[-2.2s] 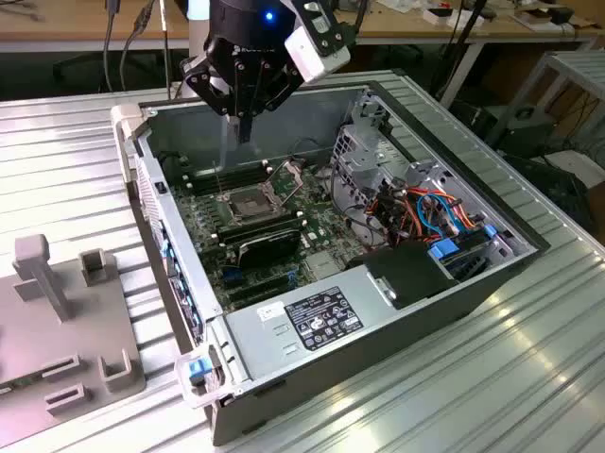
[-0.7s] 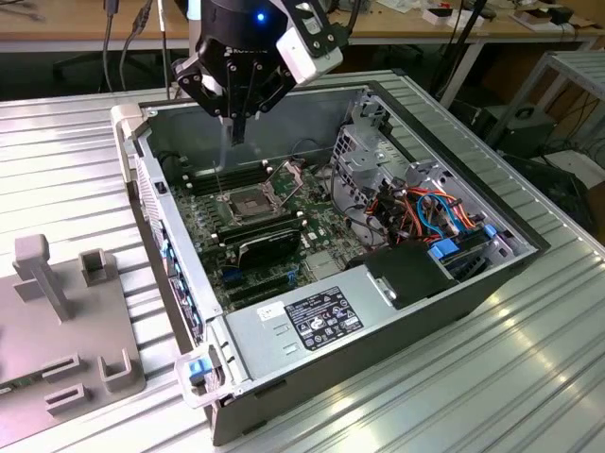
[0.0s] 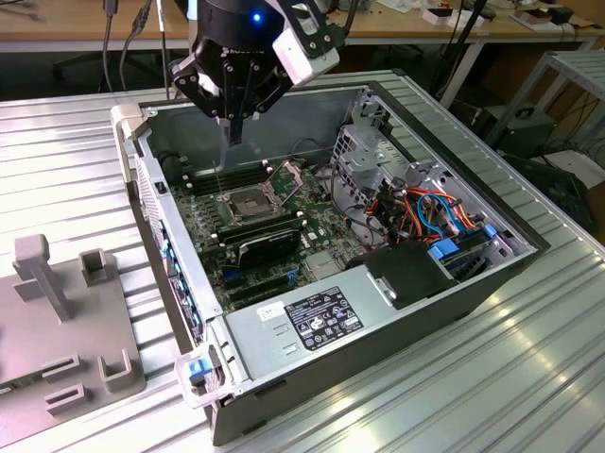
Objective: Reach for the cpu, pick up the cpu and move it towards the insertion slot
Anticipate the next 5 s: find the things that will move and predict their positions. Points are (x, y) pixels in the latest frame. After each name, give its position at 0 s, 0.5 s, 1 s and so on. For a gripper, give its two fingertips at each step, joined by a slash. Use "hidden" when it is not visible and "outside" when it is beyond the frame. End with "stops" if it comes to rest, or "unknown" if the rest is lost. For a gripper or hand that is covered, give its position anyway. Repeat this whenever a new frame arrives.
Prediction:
gripper: (234, 147)/(234, 147) (232, 147)/(232, 147) (230, 148)/(230, 148) (229, 148)/(228, 148) (227, 149)/(227, 149) (226, 149)/(225, 149) (224, 150)/(223, 150) (222, 150)/(221, 150) (220, 151)/(220, 151) stops

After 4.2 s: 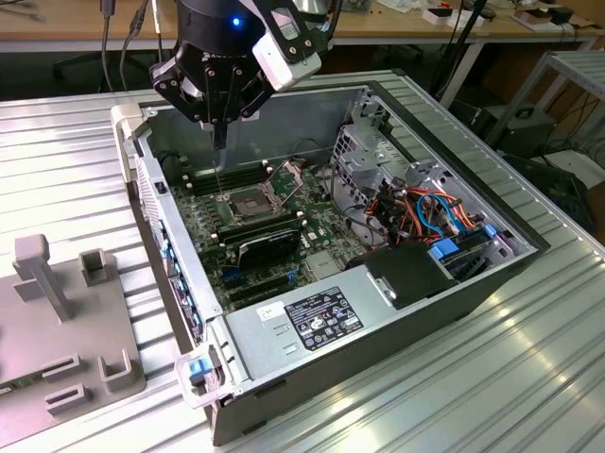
gripper: (219, 151)/(219, 151) (218, 152)/(217, 152) (216, 152)/(215, 152) (214, 153)/(213, 153) (212, 154)/(211, 154) (209, 155)/(209, 155) (208, 155)/(207, 155) (205, 156)/(205, 156) (203, 157)/(202, 157) (195, 158)/(194, 159) (182, 161)/(181, 161)

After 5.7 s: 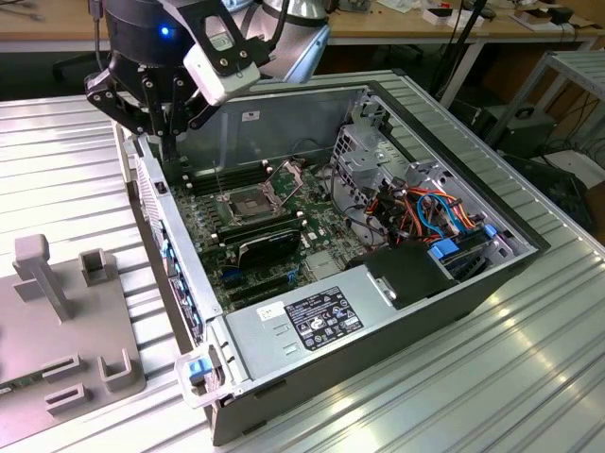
gripper: (170, 164)/(170, 164) (163, 165)/(162, 165) (155, 167)/(155, 167) (154, 167)/(153, 167) (152, 168)/(151, 168) (150, 168)/(149, 168) (149, 168)/(149, 168) (140, 170)/(140, 170) (127, 172)/(127, 172) (114, 174)/(114, 174) (101, 177)/(100, 177)

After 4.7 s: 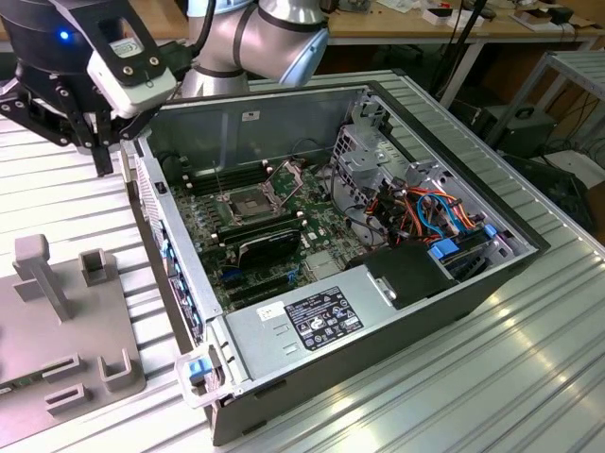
gripper: (110, 175)/(109, 175) (96, 178)/(95, 178) (85, 180)/(85, 180) (77, 182)/(76, 182) (66, 184)/(66, 184) (52, 187)/(52, 187) (43, 189)/(42, 189) (33, 191)/(32, 191) (24, 193)/(24, 193) (8, 197)/(7, 197) outside

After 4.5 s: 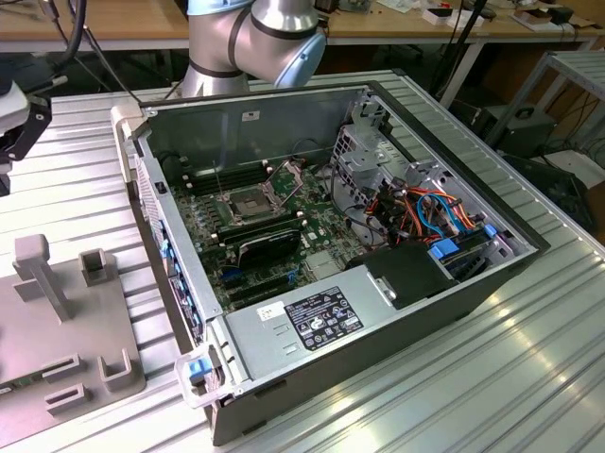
gripper: (8, 197)/(7, 197) outside outside outside outside outside outside outside outside outside outside

